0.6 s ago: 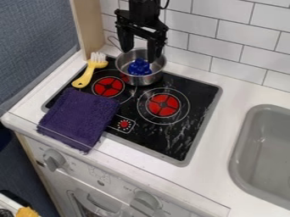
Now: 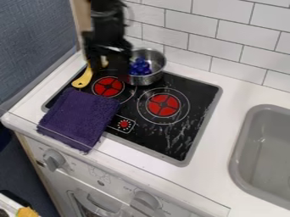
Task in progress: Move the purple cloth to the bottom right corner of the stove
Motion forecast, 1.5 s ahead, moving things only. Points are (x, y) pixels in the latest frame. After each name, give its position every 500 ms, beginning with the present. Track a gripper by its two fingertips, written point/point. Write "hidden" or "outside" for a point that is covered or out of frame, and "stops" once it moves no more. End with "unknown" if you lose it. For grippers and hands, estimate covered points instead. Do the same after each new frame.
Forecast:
purple cloth: (78, 119) (78, 119) (84, 118) (96, 118)
black robot gripper: (95, 72)/(122, 81) (68, 92)/(96, 99) (76, 106)/(105, 116) (89, 107)/(116, 117)

